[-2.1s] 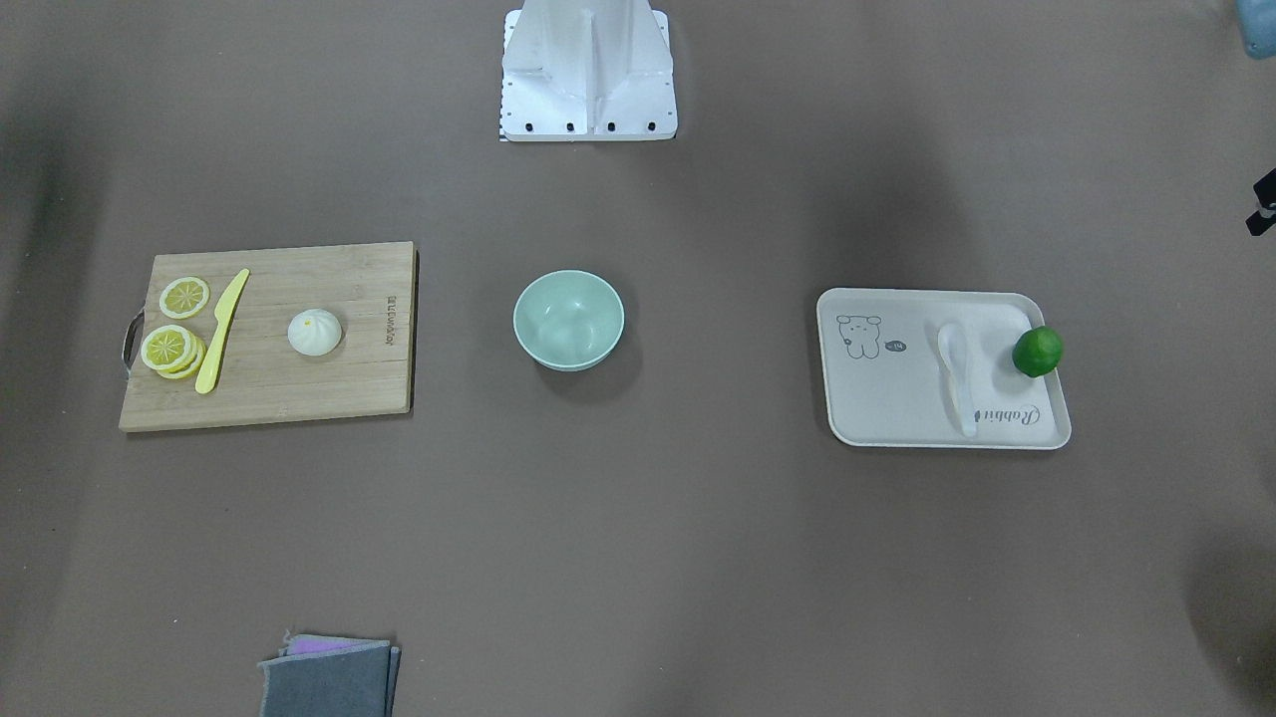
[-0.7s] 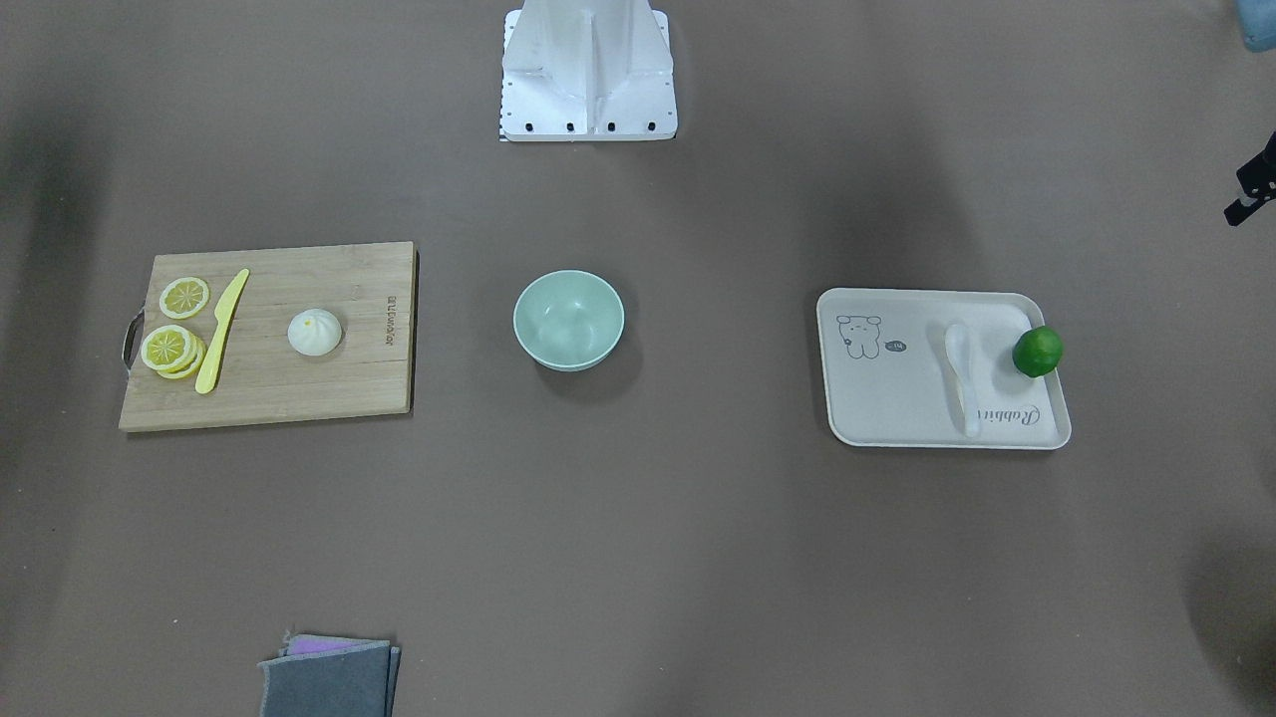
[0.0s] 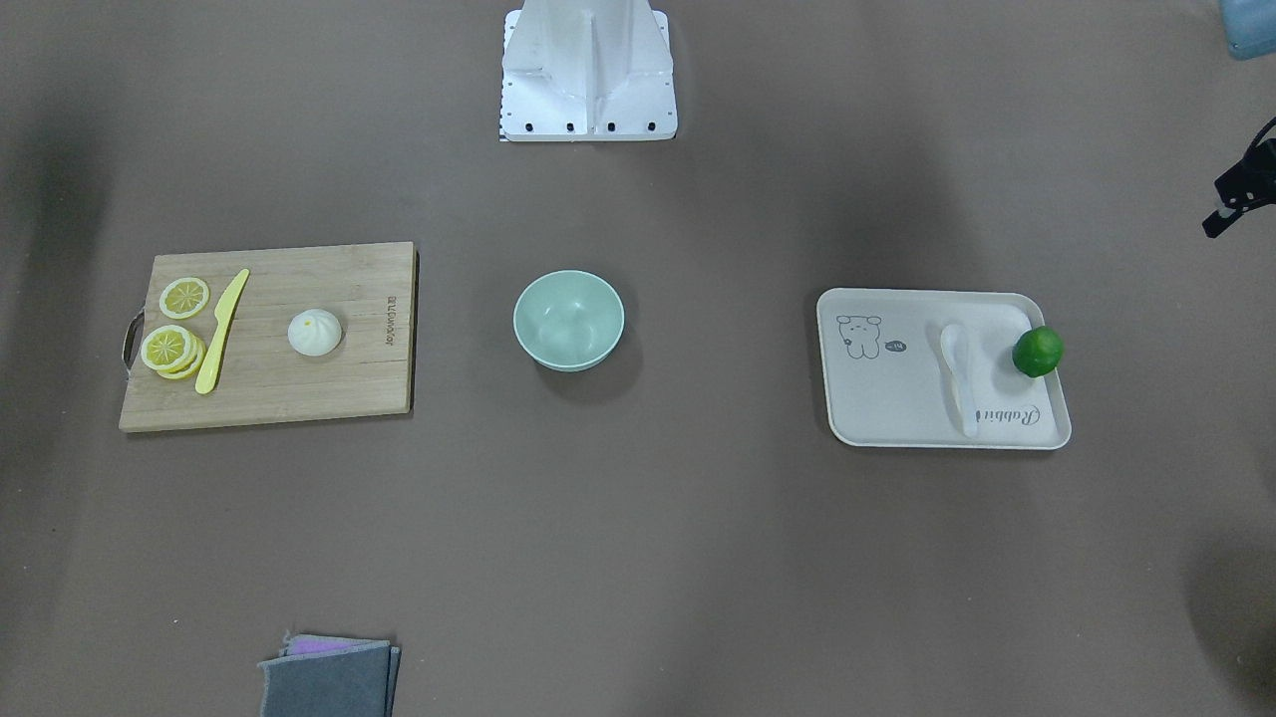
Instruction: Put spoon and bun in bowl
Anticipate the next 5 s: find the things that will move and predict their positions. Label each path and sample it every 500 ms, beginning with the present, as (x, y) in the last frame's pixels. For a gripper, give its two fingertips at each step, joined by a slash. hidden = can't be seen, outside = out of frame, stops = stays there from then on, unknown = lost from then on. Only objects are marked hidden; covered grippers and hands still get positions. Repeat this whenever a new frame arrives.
white spoon: (961, 372) (961, 372) (961, 372) (961, 372) (961, 372) (961, 372) (961, 372) (950, 376) (902, 372) (793, 354) (697, 340)
robot's left gripper: outside/(1212, 232) (1183, 294)/(1107, 280) (1119, 350)/(1042, 342) (1042, 367)/(970, 359) (1007, 382)/(939, 372) (1002, 389)/(943, 381) (991, 390)/(952, 385) (969, 389)/(965, 388) (929, 369)/(924, 368) (785, 342)/(780, 341) (664, 313)/(659, 312)
robot's right gripper: outside outside (10, 241)/outside (127, 224)/(53, 259) (220, 238)/(146, 267) (248, 237)/(175, 266) (256, 234)/(183, 264) (258, 233)/(185, 263) (260, 238)/(187, 267) (308, 256)/(237, 281) (340, 277)/(274, 299)

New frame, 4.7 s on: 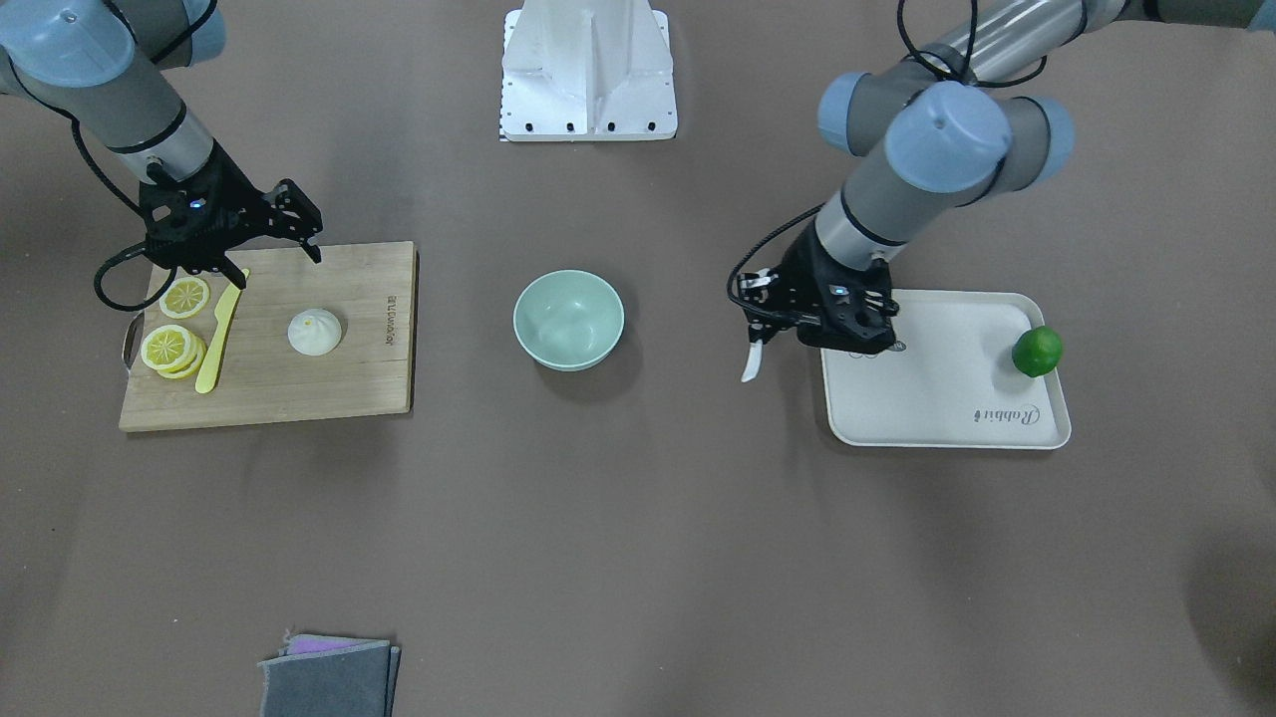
white spoon: (756, 349) (668, 335) (580, 322) (560, 331) (564, 346) stops
white round bun: (313, 333) (313, 333) (313, 333) (316, 332) (324, 330) (407, 318) (473, 317) (537, 317) (560, 317) stops
robot's left gripper: (735, 331)/(730, 331) (637, 306)/(632, 305) (569, 304)/(564, 303) (558, 324)/(553, 324) (576, 327)/(538, 322) (710, 310)/(642, 292) (901, 316)/(836, 289) (981, 336)/(915, 310) (1024, 345)/(956, 322) (1200, 340)/(1122, 318) outside/(1233, 288)
robot's right gripper: (323, 263)/(254, 287) (339, 288)/(276, 307) (341, 315)/(285, 331) (340, 320)/(294, 333) (328, 325)/(315, 329) (404, 314)/(394, 317) (529, 280)/(520, 282) (575, 280)/(551, 285) (558, 271)/(488, 286) (350, 288)/(271, 304) (120, 287)/(31, 312)

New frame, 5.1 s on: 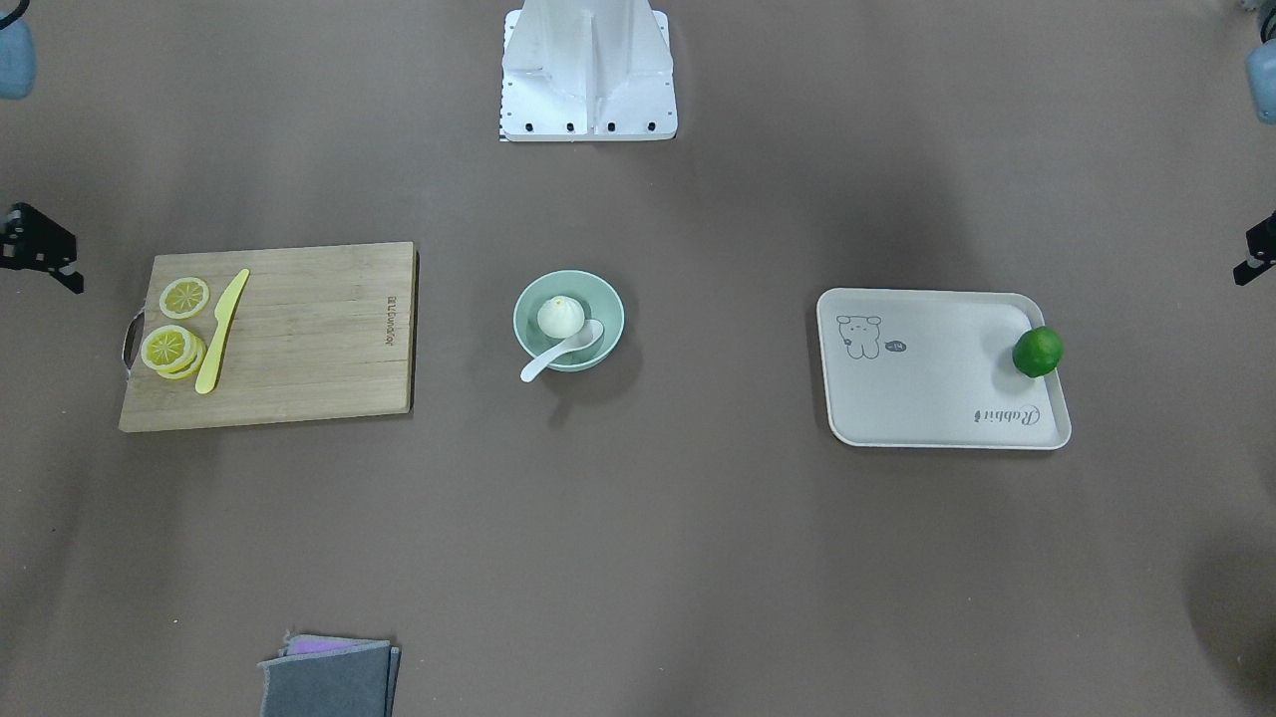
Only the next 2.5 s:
robot's left gripper: outside/(1240, 280) outside/(1260, 249) outside outside outside outside
robot's right gripper: (84, 287)/outside outside outside outside outside outside

